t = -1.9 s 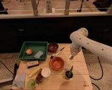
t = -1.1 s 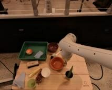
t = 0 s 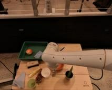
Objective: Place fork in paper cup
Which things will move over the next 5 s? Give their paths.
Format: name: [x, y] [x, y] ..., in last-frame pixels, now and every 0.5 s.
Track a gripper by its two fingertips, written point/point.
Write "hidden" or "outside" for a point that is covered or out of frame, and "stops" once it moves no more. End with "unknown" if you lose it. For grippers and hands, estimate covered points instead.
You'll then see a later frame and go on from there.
metal fork: [54, 73] [49, 74] [46, 76] [45, 76] [45, 74] [49, 73] [54, 66] [56, 64] stops
robot's right gripper: [55, 70]/[54, 70] [50, 72]/[49, 72] [47, 73]/[46, 74] [48, 73]/[43, 74] [52, 72]/[38, 74] [52, 71]/[38, 73] [52, 70]/[38, 72] [52, 70]/[38, 72] stops

